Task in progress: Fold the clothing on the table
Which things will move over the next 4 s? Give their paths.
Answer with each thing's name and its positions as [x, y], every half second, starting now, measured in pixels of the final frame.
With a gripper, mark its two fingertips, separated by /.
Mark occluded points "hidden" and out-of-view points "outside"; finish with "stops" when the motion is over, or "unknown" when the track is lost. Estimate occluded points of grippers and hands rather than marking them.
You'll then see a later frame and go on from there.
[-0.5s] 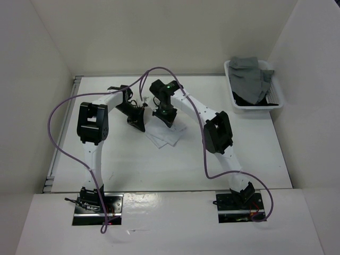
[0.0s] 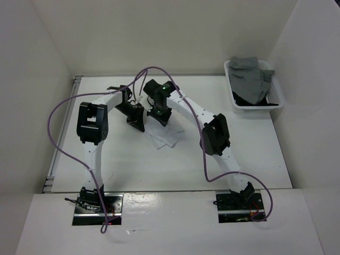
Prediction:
robot's left gripper: [144, 131]/[144, 131] [144, 131]/[144, 131] [142, 131]/[144, 131] [132, 119]/[140, 119] [144, 118]/[151, 118] [144, 120]/[151, 121] [145, 129]/[148, 129] [135, 118]/[144, 120] [89, 118]/[105, 117]
robot's right gripper: [164, 125]/[164, 125] [156, 141]/[159, 134] [166, 133]/[169, 126] [191, 118]/[196, 112] [189, 119]/[194, 113] [188, 120]/[194, 114] [188, 121]/[193, 115] [188, 121]/[193, 115] [221, 112]/[236, 107]

